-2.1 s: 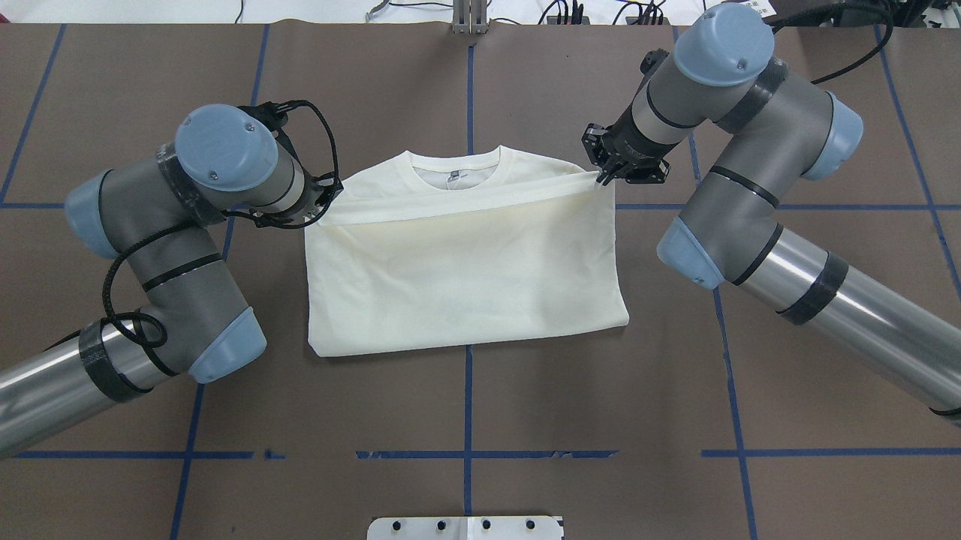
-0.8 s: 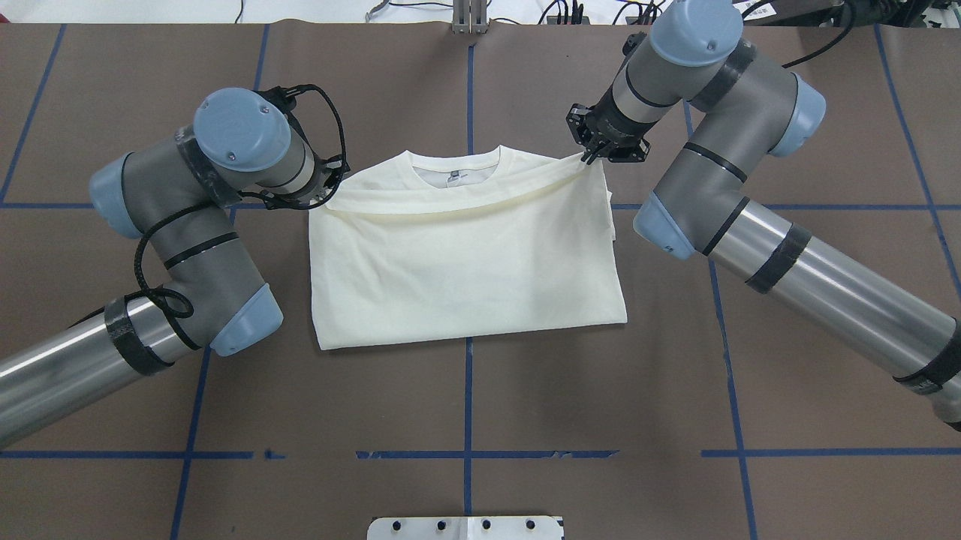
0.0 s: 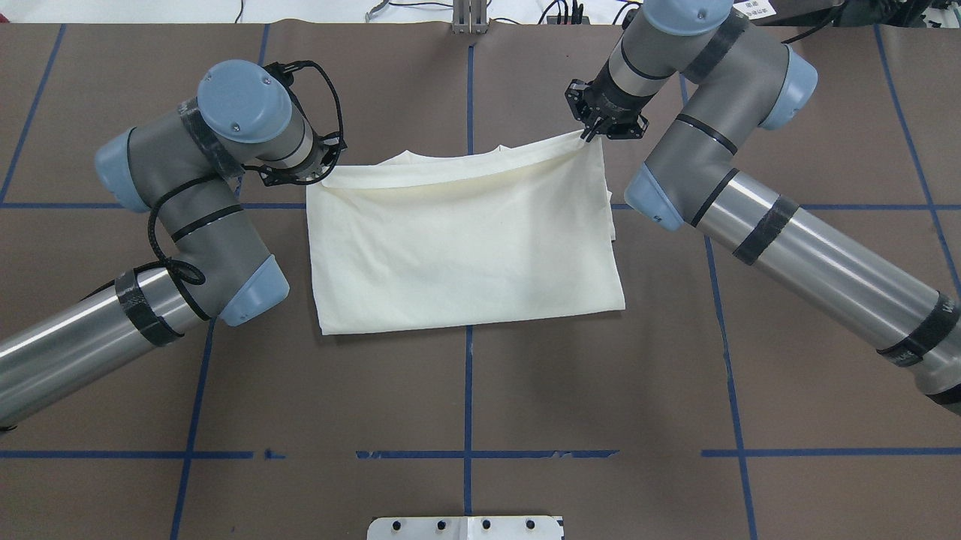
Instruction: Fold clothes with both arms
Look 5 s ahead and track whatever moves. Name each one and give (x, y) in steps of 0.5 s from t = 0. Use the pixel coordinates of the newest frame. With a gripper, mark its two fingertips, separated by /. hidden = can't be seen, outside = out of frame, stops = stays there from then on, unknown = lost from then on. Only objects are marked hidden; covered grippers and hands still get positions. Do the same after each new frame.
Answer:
cream T-shirt: (467, 239) (467, 237) (467, 240) (467, 240) (467, 240) (467, 240) (467, 240) (467, 240) (488, 263) (526, 307) (565, 361)
robot's left gripper: (316, 172)/(318, 172) (321, 170)/(323, 169) (325, 171)/(328, 170) (302, 179)/(345, 159) (298, 176)/(349, 153) (299, 175)/(350, 151) (300, 175)/(351, 151) (300, 175)/(351, 151) (303, 174)/(354, 150) (300, 175)/(351, 151) (304, 181)/(355, 157)
robot's right gripper: (585, 136)/(587, 137) (584, 135)/(586, 136) (582, 138)/(589, 142) (569, 133)/(603, 153) (569, 200)/(617, 224) (589, 263)/(638, 284) (592, 276)/(623, 289) (608, 285)/(609, 285) (618, 303)/(618, 303) (657, 397)/(657, 397) (704, 512)/(704, 512)

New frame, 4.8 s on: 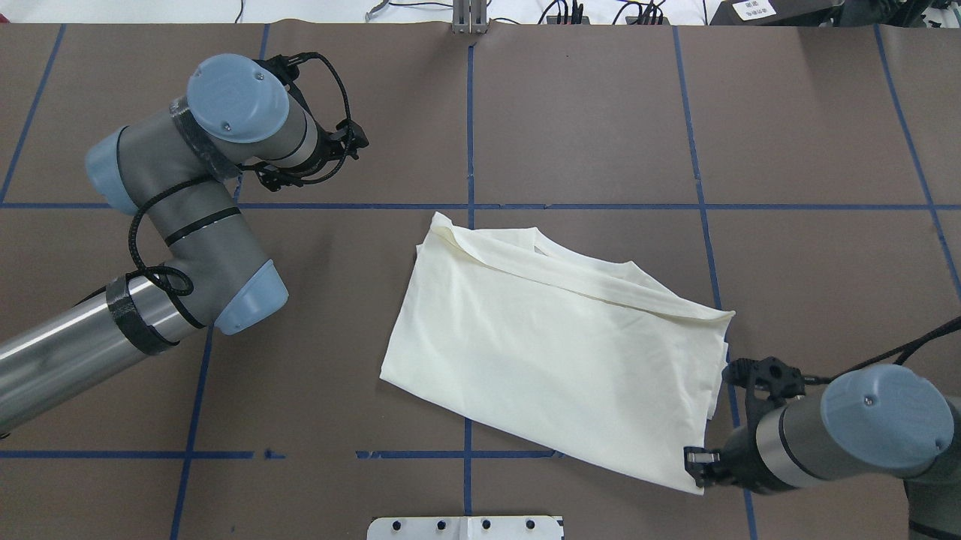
cream T-shirt: (559, 349) (575, 380) (575, 380) (575, 380) (575, 380) (575, 380) (574, 379) (571, 374) (527, 349) (492, 309) (480, 288)
robot's left gripper: (302, 179)/(353, 155) (314, 192)/(366, 167) (347, 302)/(397, 273) (389, 402)/(423, 375) (386, 407)/(414, 385) (389, 402)/(410, 385) (397, 395)/(406, 387) (396, 373)/(397, 372) (366, 277)/(366, 277) (378, 186)/(378, 186) (416, 144)/(417, 144)
robot's right gripper: (697, 478)/(698, 478) (687, 524)/(708, 527) (646, 403)/(704, 421) (646, 354)/(704, 377) (647, 348)/(705, 371) (648, 346)/(706, 369) (650, 345)/(708, 369) (651, 345)/(709, 368) (653, 344)/(711, 367) stops

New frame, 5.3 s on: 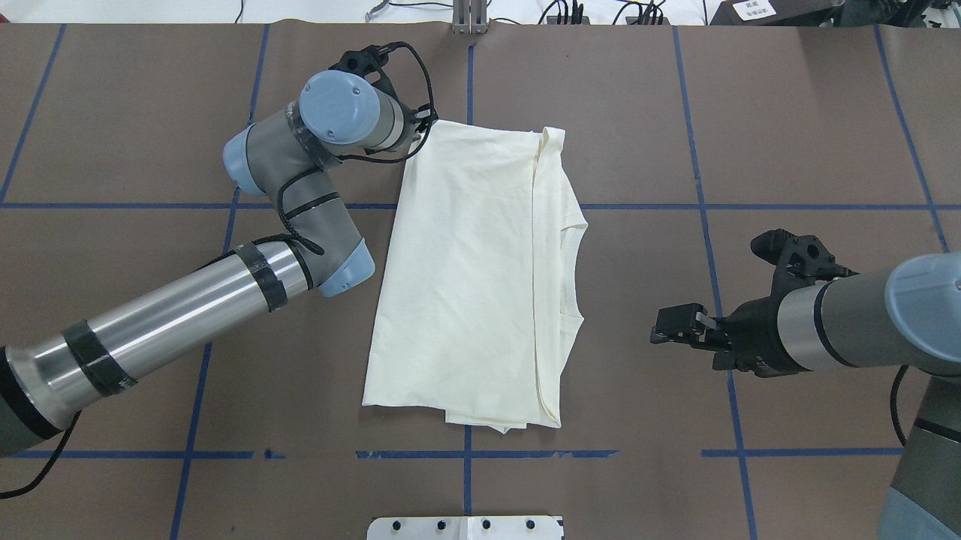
robot's left gripper: (413, 134)/(414, 134) (379, 122)/(396, 113) (356, 135)/(401, 114) (334, 163)/(383, 141) (327, 178)/(384, 159) (325, 187)/(382, 169) (326, 190)/(384, 172) (330, 196)/(387, 179) (335, 205)/(391, 188) (342, 218)/(399, 201) (345, 222)/(402, 205)
robot's right gripper: (654, 336)/(711, 360) (650, 334)/(707, 358) (625, 325)/(682, 348) (541, 330)/(602, 345) (519, 372)/(578, 374) (528, 391)/(586, 389) (538, 396)/(596, 392) (549, 394)/(607, 389) (565, 383)/(623, 377) (585, 369)/(642, 363) (598, 350)/(657, 342)

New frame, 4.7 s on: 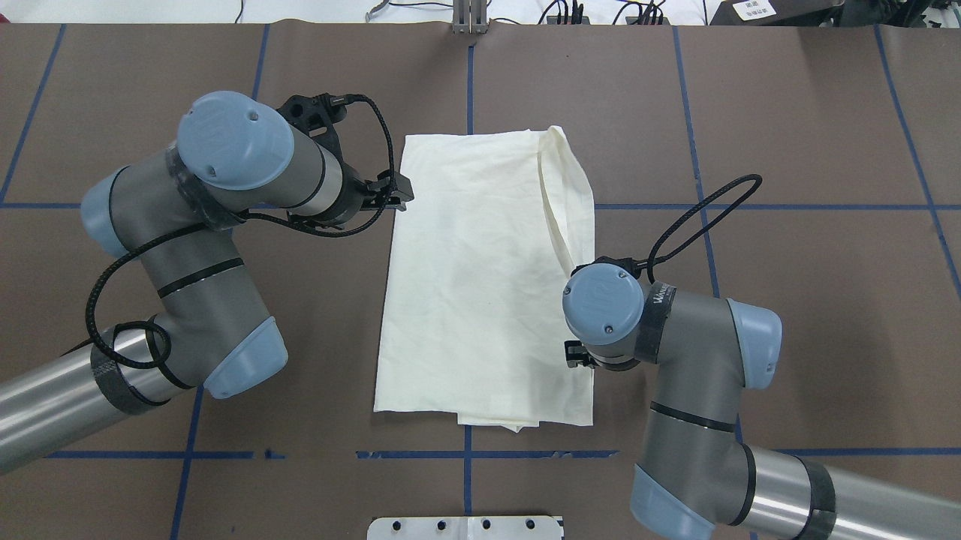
robot's left gripper: (344, 221)/(400, 204) (347, 223)/(404, 206) (343, 289)/(394, 263) (358, 376)/(406, 347) (364, 410)/(408, 385) (369, 407)/(401, 388) (377, 403)/(394, 393) (386, 400)/(388, 399) (393, 405)/(395, 404) stops
robot's right gripper: (594, 362)/(652, 356) (593, 343)/(654, 336) (565, 333)/(630, 327) (557, 329)/(623, 326) (558, 325)/(623, 323) (559, 322)/(625, 320) (561, 321)/(626, 319) (562, 322)/(627, 321) (530, 354)/(594, 371) (520, 382)/(576, 413) (512, 387)/(564, 418)

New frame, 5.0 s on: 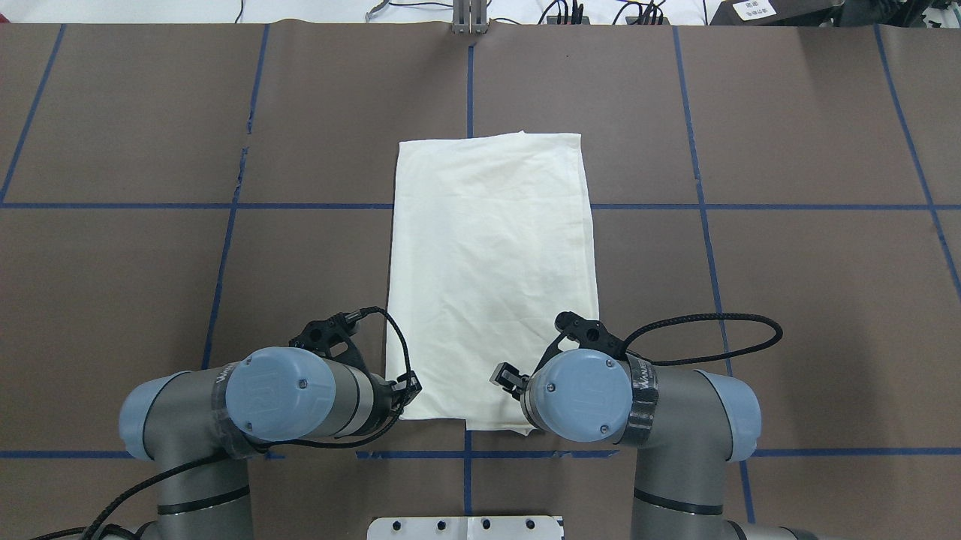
cream T-shirt: (493, 280) (493, 280) (493, 280) (493, 280) (494, 281) (495, 282) (488, 298) (478, 319) (472, 315) (467, 280) (465, 264)
robot's left gripper: (396, 406)/(398, 405) (397, 406)/(399, 405) (398, 406)/(400, 405) (398, 406)/(400, 405) (398, 406)/(400, 405) (398, 405)/(400, 404) (402, 416)/(403, 414) (399, 466)/(401, 465) (393, 453)/(395, 452) (386, 341)/(388, 340) (378, 245)/(380, 244)
robot's right gripper: (513, 387)/(565, 418) (514, 390)/(565, 420) (521, 398)/(572, 428) (524, 401)/(568, 428) (533, 408)/(553, 420) (540, 406)/(542, 407) (536, 402)/(538, 403) (534, 431)/(536, 432) (529, 401)/(531, 403) (513, 298)/(516, 299) (495, 229)/(497, 230)

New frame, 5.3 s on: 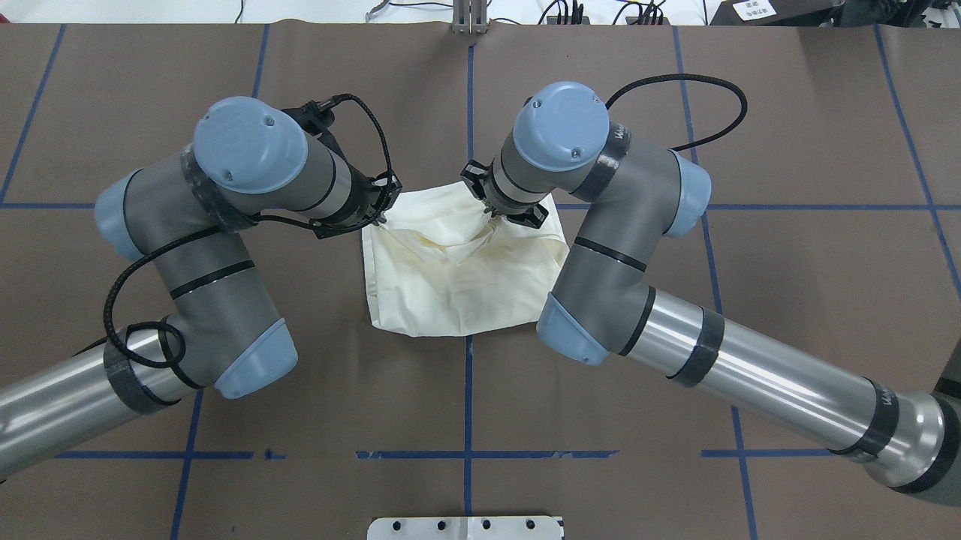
cream T-shirt: (464, 256) (463, 241) (463, 230) (466, 226) stops
robot's left gripper: (379, 217)/(380, 216) (376, 190)/(377, 189) (379, 185)/(382, 184) (350, 150)/(375, 136) (290, 114)/(340, 91) (277, 120)/(327, 99) (275, 126)/(325, 106) stops
robot's right gripper: (490, 209)/(492, 211) (489, 185)/(491, 187) (491, 177)/(493, 178) (494, 141)/(521, 161) (474, 138)/(520, 169) (459, 198)/(509, 216) (472, 212)/(522, 222) (501, 196)/(553, 198) (506, 193)/(558, 193) (500, 199)/(551, 200) (509, 204)/(560, 205)

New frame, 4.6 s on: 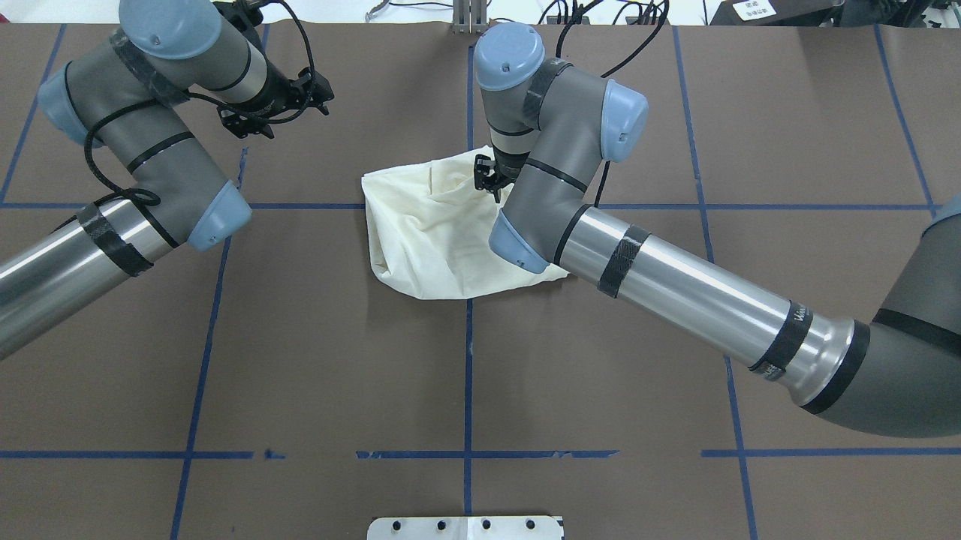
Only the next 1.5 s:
robot's right gripper: (501, 200)/(552, 201) (510, 204)/(561, 204) (537, 178)/(588, 177) (562, 141)/(613, 139)

